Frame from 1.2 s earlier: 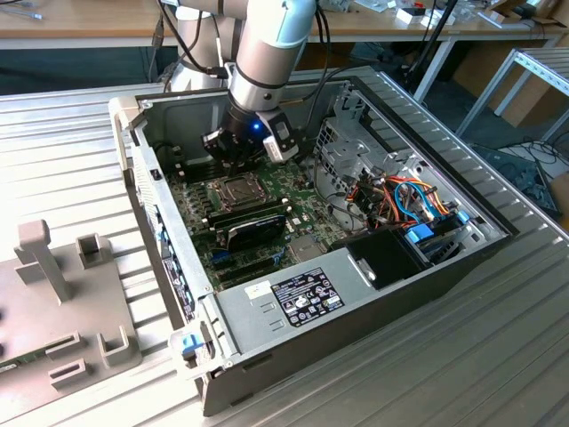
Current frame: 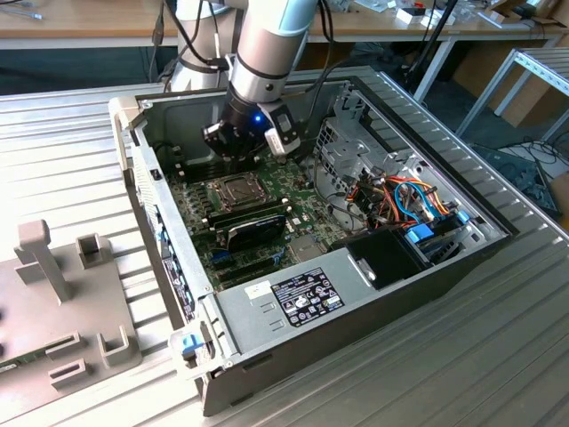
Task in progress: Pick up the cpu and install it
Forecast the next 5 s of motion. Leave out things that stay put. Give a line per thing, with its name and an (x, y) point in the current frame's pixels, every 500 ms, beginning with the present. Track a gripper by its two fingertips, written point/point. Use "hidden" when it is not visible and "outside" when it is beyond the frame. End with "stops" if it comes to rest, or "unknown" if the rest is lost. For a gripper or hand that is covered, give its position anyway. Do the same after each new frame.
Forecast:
gripper: (232, 164)/(232, 164) (233, 161)/(233, 161) (233, 157)/(233, 157) (234, 157)/(233, 157) (235, 160)/(235, 160) (238, 165)/(238, 165) (242, 172)/(242, 172) (249, 174)/(249, 174) stops

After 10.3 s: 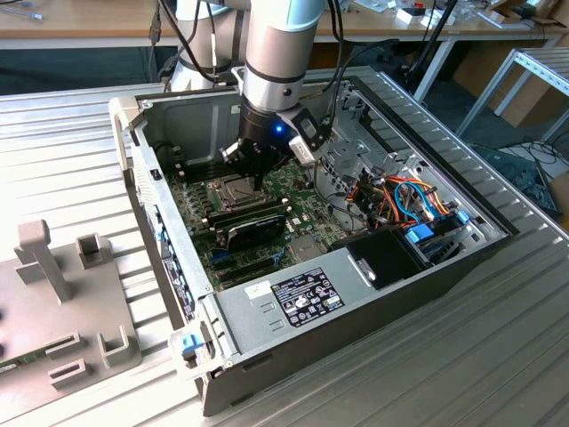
gripper: (257, 184)/(257, 184) (257, 185)/(257, 185) (255, 186)/(255, 186) (252, 187)/(252, 187) (250, 188)/(249, 189) (248, 189)/(247, 190) (245, 191)/(244, 191) stops

